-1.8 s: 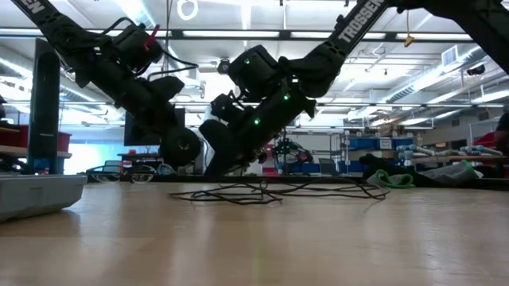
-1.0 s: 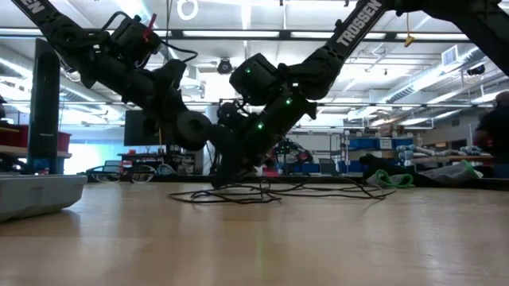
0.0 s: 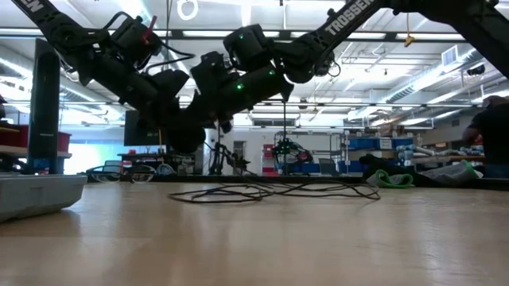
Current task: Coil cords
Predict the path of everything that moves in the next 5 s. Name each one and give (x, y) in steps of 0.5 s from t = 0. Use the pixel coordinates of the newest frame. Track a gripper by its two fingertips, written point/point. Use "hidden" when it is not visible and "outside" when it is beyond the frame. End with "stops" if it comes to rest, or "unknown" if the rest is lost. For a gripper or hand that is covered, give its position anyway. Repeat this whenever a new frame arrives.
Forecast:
black cord spool: (186, 135) (188, 133) (176, 146) (158, 161) (146, 168) (146, 168) (146, 168) (146, 167) (146, 165) (155, 155) (176, 144)
robot's left gripper: (195, 134)/(195, 134) (197, 132)/(197, 132) (186, 146)/(186, 146) (172, 158)/(172, 158) (161, 166)/(161, 166) (160, 166)/(160, 166) (160, 166)/(160, 166) (162, 165)/(162, 165) (161, 167)/(161, 167) (175, 155)/(175, 155) (192, 137)/(192, 137)
robot's right gripper: (170, 122)/(170, 122) (166, 114)/(166, 114) (177, 123)/(178, 123) (198, 149)/(200, 151) (189, 145)/(191, 147) (182, 157)/(186, 158) (193, 181)/(198, 181) (202, 189)/(202, 189) (209, 188)/(209, 188) (218, 191)/(218, 191) (187, 178)/(187, 178)

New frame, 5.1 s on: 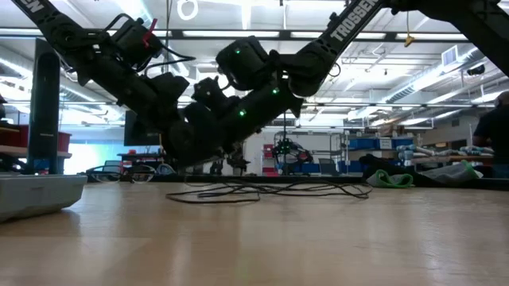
black cord spool: (180, 141) (180, 143) (168, 153) (160, 160) (153, 164) stops
thin black cord: (262, 190) (251, 189) (247, 187) stops
robot's left gripper: (192, 137)/(192, 137) (192, 137)/(192, 137) (179, 152)/(179, 152) (173, 158)/(173, 158) (166, 163)/(166, 163) (166, 162)/(166, 162) (170, 159)/(170, 159) stops
robot's right gripper: (175, 164)/(175, 164) (167, 132)/(167, 132) (174, 133)/(174, 133) (207, 171)/(208, 171) (241, 183)/(241, 183) (273, 128)/(273, 128) (242, 124)/(242, 125) (219, 138)/(223, 141) (226, 158)/(230, 161) (231, 170)/(236, 171) (243, 186)/(243, 186)

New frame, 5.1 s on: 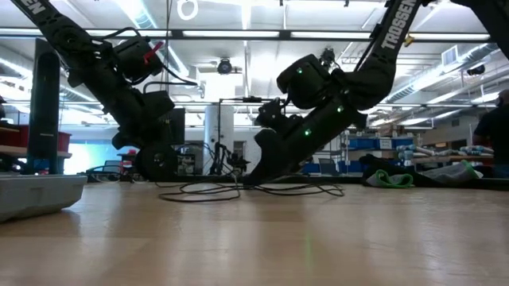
thin black cord: (247, 188) (251, 187) (256, 185) (281, 178) (307, 170) (316, 175) (320, 183) (322, 187) stops
robot's right gripper: (246, 185)/(246, 185) (278, 157)/(278, 157) (320, 163)/(320, 163) (393, 138)/(393, 138) (473, 107)/(473, 107) (465, 105)/(468, 105) (419, 92)/(430, 99) (303, 148)/(312, 149) (278, 168)/(285, 171) (253, 133)/(260, 138) (274, 120)/(280, 120)

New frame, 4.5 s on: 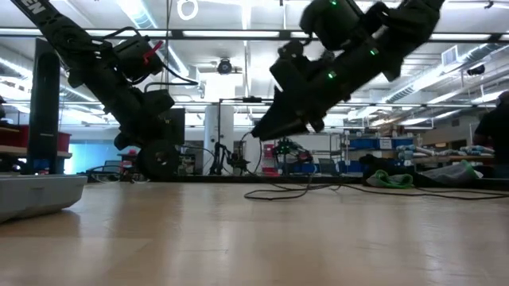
black cord spool: (159, 160) (159, 160) (159, 160) (161, 157) (166, 151) (180, 139) (188, 133) (188, 132) (189, 131) (184, 136) (180, 141)
robot's left gripper: (172, 158)/(172, 158) (172, 158)/(172, 158) (172, 158)/(172, 158) (172, 158)/(172, 158) (174, 157)/(174, 157) (197, 132)/(197, 132) (197, 131)/(197, 131) (198, 131)/(198, 131) (201, 123)/(201, 123) (193, 137)/(193, 137) (193, 138)/(193, 138)
robot's right gripper: (253, 133)/(260, 138) (274, 120)/(280, 120) (215, 155)/(222, 154) (214, 176)/(220, 175) (218, 176)/(218, 176) (214, 183)/(215, 183) (169, 134)/(169, 134) (171, 121)/(171, 121) (163, 108)/(163, 108) (171, 110)/(171, 110) (169, 106)/(169, 106)

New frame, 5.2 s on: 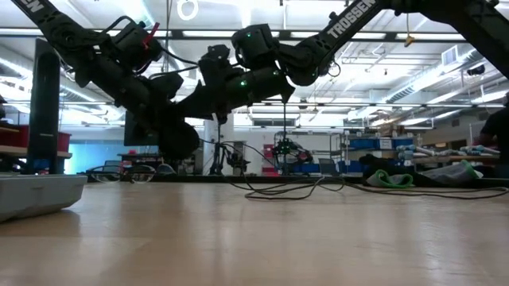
black cord spool: (179, 141) (170, 149) (161, 158) (152, 163) (149, 164) (156, 158) (162, 140) (169, 122) (169, 122) (165, 126) (169, 122)
robot's left gripper: (190, 142)/(190, 142) (181, 150)/(181, 150) (174, 158)/(174, 158) (163, 165)/(163, 165) (162, 162)/(162, 162) (170, 155)/(170, 155) (179, 128)/(179, 128) (180, 120)/(180, 120) (180, 120)/(180, 120) (177, 124)/(177, 124) (180, 120)/(180, 120)
robot's right gripper: (170, 108)/(170, 108) (178, 122)/(178, 122) (197, 149)/(197, 150) (215, 171)/(220, 172) (220, 179)/(225, 180) (223, 186)/(229, 187) (223, 186)/(228, 186) (219, 179)/(225, 178) (214, 172)/(219, 170) (216, 169)/(221, 166) (228, 179)/(229, 179)

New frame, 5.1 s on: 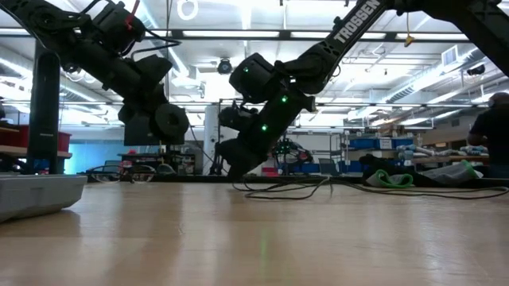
black cord spool: (169, 122) (178, 110) (184, 126) (191, 127) (181, 138) (164, 157) (159, 166) (161, 168) (161, 168) (172, 158) (178, 152)
thin black cord: (323, 187) (322, 187) (317, 188) stops
robot's left gripper: (180, 120)/(180, 120) (189, 106)/(189, 106) (195, 127)/(195, 127) (199, 126)/(199, 126) (192, 133)/(192, 133) (170, 152)/(170, 152) (170, 165)/(170, 165) (172, 164)/(172, 164) (172, 165)/(172, 165) (180, 160)/(180, 160) (189, 149)/(189, 149)
robot's right gripper: (229, 179)/(229, 179) (195, 178)/(195, 178) (161, 135)/(161, 135) (176, 153)/(176, 153) (190, 188)/(191, 188) (187, 187)/(193, 188) (186, 169)/(194, 171) (178, 161)/(186, 162) (172, 185)/(179, 184) (182, 191)/(182, 191) (170, 165)/(170, 165)

